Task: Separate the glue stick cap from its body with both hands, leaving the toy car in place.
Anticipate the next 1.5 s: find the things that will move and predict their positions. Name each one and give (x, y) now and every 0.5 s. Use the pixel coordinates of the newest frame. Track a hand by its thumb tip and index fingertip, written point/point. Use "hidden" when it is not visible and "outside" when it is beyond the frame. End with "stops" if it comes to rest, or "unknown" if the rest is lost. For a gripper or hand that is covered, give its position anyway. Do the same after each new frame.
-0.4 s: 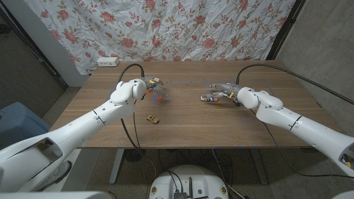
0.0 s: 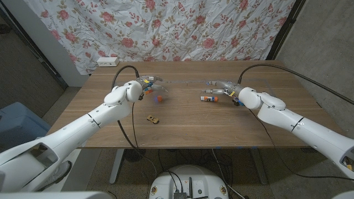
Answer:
left robot hand: (168, 91)/(162, 81) (167, 87)/(161, 78) (166, 81)/(160, 74) (164, 77)/(158, 71)
right robot hand: (201, 91)/(206, 83) (203, 84)/(207, 80) (207, 79)/(210, 77) (210, 75)/(211, 74)

